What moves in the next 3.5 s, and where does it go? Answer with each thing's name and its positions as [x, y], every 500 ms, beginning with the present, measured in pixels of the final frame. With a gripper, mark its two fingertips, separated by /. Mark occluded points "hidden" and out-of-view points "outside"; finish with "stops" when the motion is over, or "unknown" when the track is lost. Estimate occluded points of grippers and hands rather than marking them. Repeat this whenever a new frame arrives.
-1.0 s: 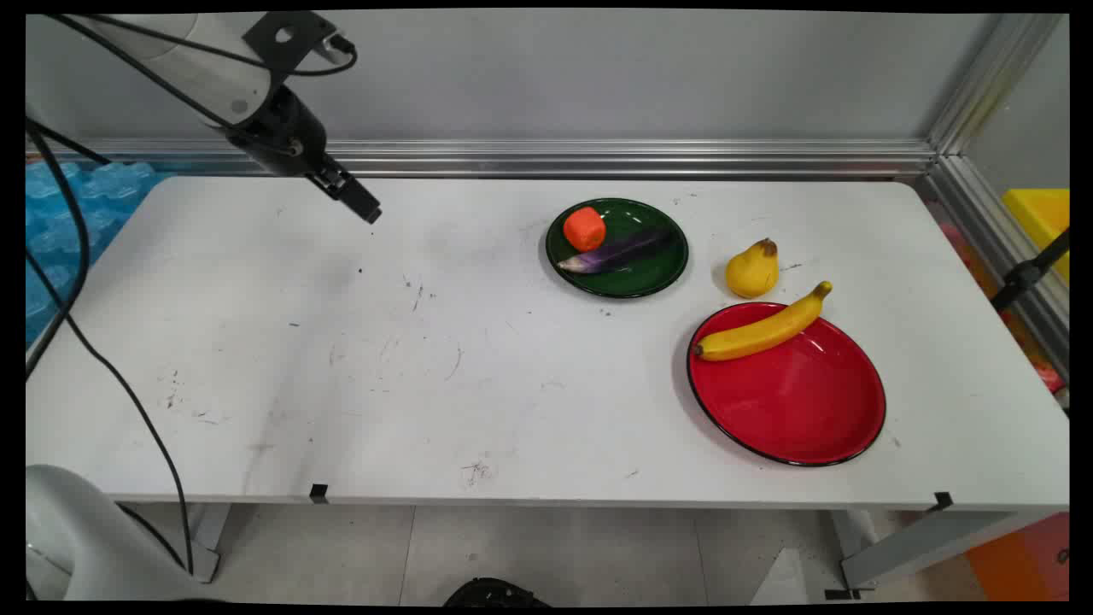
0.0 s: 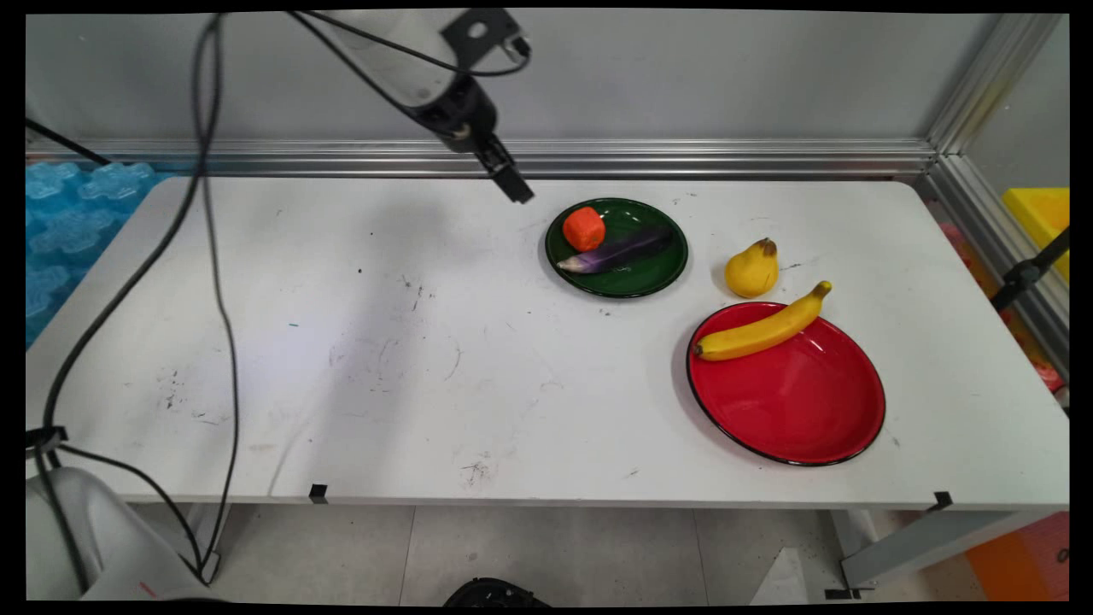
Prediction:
orange toy pepper: [584, 229] [584, 229] [584, 229] [585, 229] [580, 222] [573, 222] [577, 257] [591, 289]
robot gripper: [523, 202]/[531, 193] [566, 223]/[573, 214] [581, 244]/[581, 220] [584, 247]/[584, 225] [578, 240]/[579, 217] [567, 239]/[573, 214] [567, 274]/[575, 246] [582, 307]/[589, 277]

